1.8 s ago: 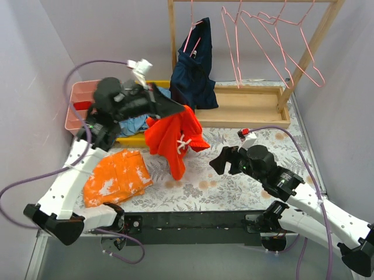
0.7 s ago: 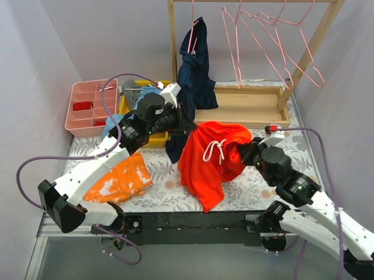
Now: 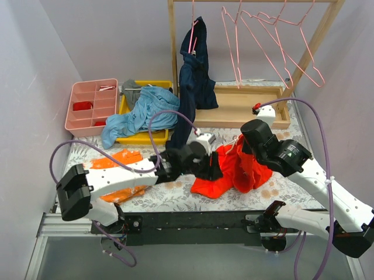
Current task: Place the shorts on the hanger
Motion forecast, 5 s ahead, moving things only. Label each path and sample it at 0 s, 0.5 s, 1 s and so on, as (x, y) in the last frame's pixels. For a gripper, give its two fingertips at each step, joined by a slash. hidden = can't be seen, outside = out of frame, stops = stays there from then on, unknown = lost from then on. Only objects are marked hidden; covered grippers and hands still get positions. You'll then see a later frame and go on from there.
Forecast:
red-orange drawstring shorts: (234, 168) (235, 168) (236, 167) (233, 166) (217, 167) (215, 164) (196, 141) (190, 144) (195, 163) (196, 166) (196, 166)
robot's left gripper: (214, 172)/(222, 174) (228, 176)/(236, 176) (231, 180)/(237, 181) (205, 156)/(206, 156) (174, 160)/(176, 160) (171, 155)/(172, 155) (167, 87)/(169, 87) (169, 156)/(171, 156) (176, 148)/(177, 148) stops
robot's right gripper: (247, 140)/(247, 140) (249, 140)/(250, 140) (249, 140)/(250, 140) (248, 144)/(249, 144) (230, 168)/(240, 168) (236, 167)/(236, 167) (249, 108)/(249, 108) (236, 165)/(237, 165) (221, 125)/(238, 123) (236, 66)/(255, 63) (231, 54)/(245, 51)

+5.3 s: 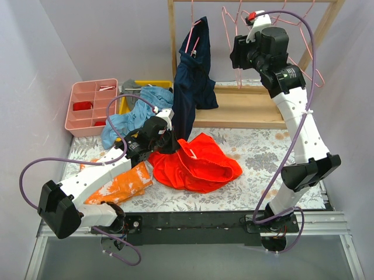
red-orange drawstring shorts: (196, 166) (196, 166) (196, 166) (196, 166) (196, 166) (195, 166) (194, 165) (192, 164) (190, 163) (187, 163) (185, 164)
pink wire hanger: (233, 42) (233, 42) (234, 41) (238, 38) (247, 43) (244, 91) (233, 151) (226, 163) (219, 164) (201, 167) (196, 166)
robot's left gripper: (178, 146)/(180, 146) (179, 147)/(180, 147) (179, 146)/(180, 146) (180, 145)/(181, 145) (179, 145)/(181, 146) (178, 146)/(179, 146) (171, 147)/(172, 147) (167, 144)/(168, 144) (167, 143)/(168, 143) (166, 144)/(167, 144) (170, 154)/(172, 154)
robot's right gripper: (231, 55)/(244, 52) (232, 59)/(242, 56) (231, 62)/(237, 61) (238, 57)/(238, 57) (246, 51)/(246, 51) (250, 74)/(250, 74) (246, 154)/(246, 154) (239, 183)/(239, 183) (234, 183)/(234, 183) (224, 179)/(224, 179) (206, 182)/(206, 182)

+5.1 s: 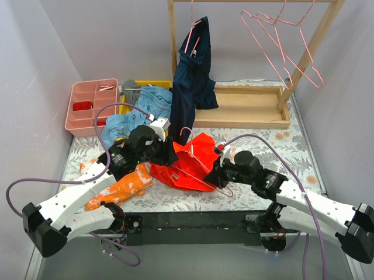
pink wire hanger: (195, 166) (195, 165) (195, 165) (193, 165) (191, 164) (188, 157) (184, 151) (183, 148) (182, 149) (182, 149) (185, 145)
robot's left gripper: (171, 156)/(179, 158) (187, 144)/(195, 148) (191, 143)/(197, 145) (188, 144)/(189, 145) (189, 145)/(190, 146) (187, 139)/(188, 140) (180, 130)/(181, 130) (175, 129)/(177, 130) (172, 130)/(174, 130) (171, 132)/(173, 132) (181, 128)/(182, 129)
robot's right gripper: (204, 177)/(204, 177) (203, 176)/(203, 176) (203, 176)/(203, 176) (209, 167)/(219, 161) (215, 181)/(226, 179) (218, 177)/(219, 177) (225, 174)/(225, 174) (229, 172)/(229, 172) (232, 167)/(232, 167) (234, 161)/(234, 161) (226, 149)/(226, 149)

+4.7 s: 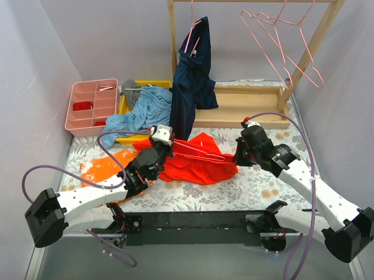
red-orange drawstring shorts: (189, 160) (187, 156) (194, 144) (192, 152) (191, 161) (191, 162) (191, 162) (192, 162) (193, 161) (193, 162) (200, 165)
pink wire hanger: (182, 149) (187, 142) (190, 123) (191, 132) (191, 143) (191, 144) (191, 144) (192, 143) (196, 141) (202, 140) (213, 145)
robot's left gripper: (172, 133)/(174, 133) (185, 125)/(186, 125) (188, 102)/(190, 102) (193, 115)/(195, 115) (195, 122)/(196, 123) (193, 118)/(194, 119) (194, 120)/(196, 121) (195, 120)/(197, 121) (195, 118)/(201, 122) (185, 99)/(207, 109) (196, 104)/(215, 110)
robot's right gripper: (234, 159)/(234, 159) (222, 145)/(222, 145) (220, 119)/(223, 118) (235, 139)/(246, 129) (224, 163)/(233, 152) (213, 171)/(221, 158) (214, 162)/(221, 153) (212, 168)/(221, 155) (218, 164)/(218, 163) (225, 168)/(225, 167) (239, 172)/(239, 171)

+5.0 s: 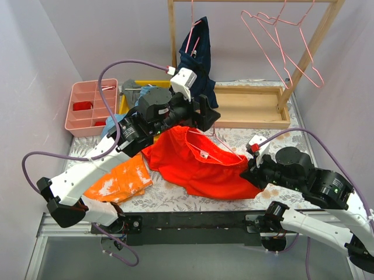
red-orange drawstring shorts: (200, 166) (209, 167) (217, 163) (237, 149) (251, 142) (250, 136) (246, 126) (236, 100) (235, 102) (230, 84) (223, 77)
pink wire hanger: (213, 145) (224, 144) (237, 137) (265, 121) (276, 113) (271, 103) (262, 87) (252, 60) (251, 52) (236, 36) (227, 32)
robot's left gripper: (200, 105)/(218, 113) (206, 103)/(224, 116) (205, 99)/(220, 116) (188, 90)/(211, 93) (210, 94)/(230, 96) (203, 95)/(224, 92) (180, 91)/(202, 86) (178, 94)/(201, 90) (178, 93)/(200, 90) (180, 93)/(203, 92) (174, 90)/(197, 90)
robot's right gripper: (240, 173)/(241, 172) (252, 172)/(253, 171) (261, 173)/(262, 172) (283, 162)/(285, 161) (287, 158)/(288, 158) (284, 156)/(285, 155) (267, 130)/(269, 129) (253, 106)/(254, 106) (250, 95)/(252, 94) (238, 71)/(240, 70) (228, 70)/(230, 70)

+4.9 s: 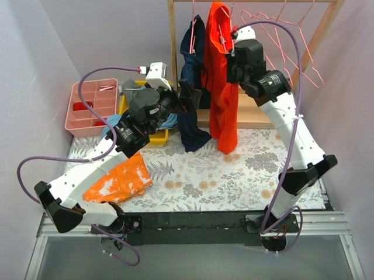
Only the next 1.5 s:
robot's left gripper: (177, 91)/(200, 91) (172, 90)/(196, 90) (171, 93)/(195, 93) (171, 104)/(193, 105)
robot's right gripper: (231, 70)/(232, 70) (229, 67)/(231, 67) (229, 69)/(230, 69) (223, 70)/(242, 70)

